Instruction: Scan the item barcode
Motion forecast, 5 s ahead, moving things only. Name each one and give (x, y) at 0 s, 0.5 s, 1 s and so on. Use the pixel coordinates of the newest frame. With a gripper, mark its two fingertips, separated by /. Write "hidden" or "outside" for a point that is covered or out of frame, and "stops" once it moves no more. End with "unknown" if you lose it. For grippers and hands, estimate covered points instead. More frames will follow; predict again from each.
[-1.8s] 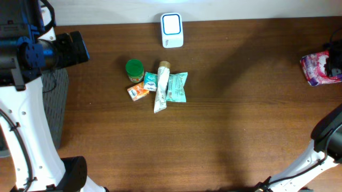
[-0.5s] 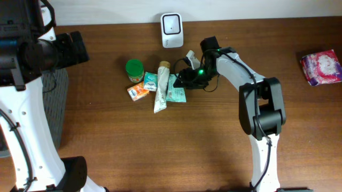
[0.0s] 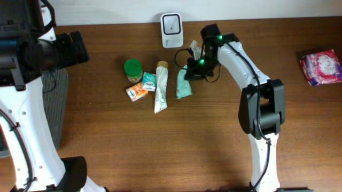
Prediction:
teal wipes packet: (184, 83) (186, 84) (192, 84) (215, 87) (204, 91) (200, 93) (189, 81) (174, 50) (182, 16) (254, 49) (294, 68)
right gripper: (185, 75)/(186, 79) (186, 73)/(204, 76) (189, 79)/(189, 83) (205, 81)/(212, 81) (187, 81)/(202, 79) (195, 86)/(201, 88) (188, 76)/(191, 80) (176, 46)/(177, 51) (185, 16)/(186, 22) (257, 39)/(259, 44) (245, 61)/(252, 65)

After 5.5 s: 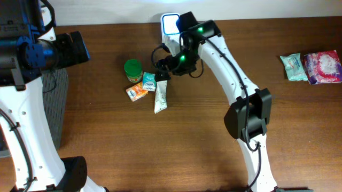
white tube with gold cap: (161, 87) (161, 87) (174, 91) (180, 93) (181, 96) (181, 96) (182, 99) (179, 99) (175, 99) (174, 91) (172, 79)
right gripper: (157, 76)/(168, 79) (158, 81)/(175, 85) (172, 90)/(178, 90) (173, 93)/(186, 92) (166, 97)/(184, 95) (164, 102)/(176, 103) (173, 93)/(189, 91) (175, 93)/(190, 93) (175, 97)/(188, 100) (174, 88)/(179, 92) (170, 76)/(170, 81)

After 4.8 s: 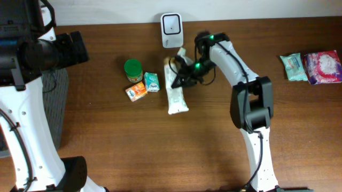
white tube with gold cap: (174, 86) (168, 69) (167, 66) (191, 82) (210, 97) (204, 96) (185, 56) (173, 33) (273, 62) hidden hidden
right gripper: (173, 83)/(173, 87) (166, 67)/(166, 71) (165, 64)/(164, 69) (186, 79)/(189, 81) (204, 93)/(215, 92) (203, 96)/(207, 94) (184, 55)/(187, 59) (173, 35)/(174, 41) (277, 55)/(278, 62) (222, 57)/(230, 61) (178, 65)/(186, 69)

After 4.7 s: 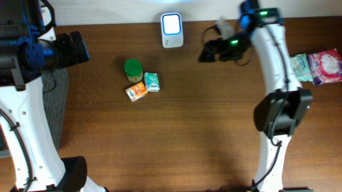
small teal tissue pack: (152, 82) (152, 82) (152, 85) (163, 73) (184, 49) (189, 44) (182, 49) (178, 45) (178, 29) (212, 35) (312, 75)
right gripper: (200, 58)/(211, 61) (164, 70)/(170, 75) (154, 78)/(160, 84) (164, 69)/(168, 74) (186, 45)/(186, 49) (191, 41)/(191, 45) (184, 46)/(184, 49) (179, 43)/(180, 46) (177, 29)/(180, 33) (211, 34)/(214, 39) (308, 69)/(314, 74)

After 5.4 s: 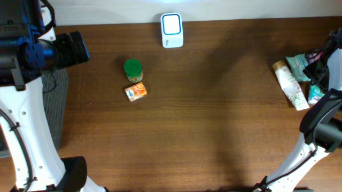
small orange tissue pack: (136, 92) (136, 92) (136, 92) (137, 92) (159, 94) (167, 95) (167, 95) (163, 101) (162, 102) (159, 103) (157, 104)
right gripper: (312, 83)/(322, 90) (248, 49)/(258, 54) (148, 70)/(156, 80) (140, 85)/(146, 91) (168, 90)/(177, 94) (166, 81)/(174, 88) (164, 91)/(172, 95) (161, 97)/(165, 103) (162, 98)/(171, 100) (161, 99)/(169, 102) (158, 98)/(163, 104)

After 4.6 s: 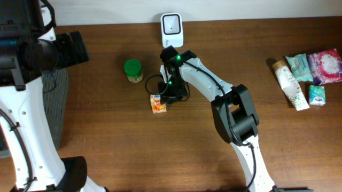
small orange tissue pack: (158, 103) (157, 104) (179, 61) (180, 68) (180, 76) (181, 83) (180, 70) (181, 59) (179, 61) (176, 63) hidden
right gripper: (160, 100)/(168, 103) (158, 98)/(161, 105) (184, 61)/(185, 65) (184, 67)/(185, 71) (184, 73)/(186, 77) (184, 78)/(186, 83) (182, 67)/(183, 71) (183, 57)/(183, 60) (181, 59)/(181, 62) (180, 53)/(181, 56) (185, 28)/(188, 33)

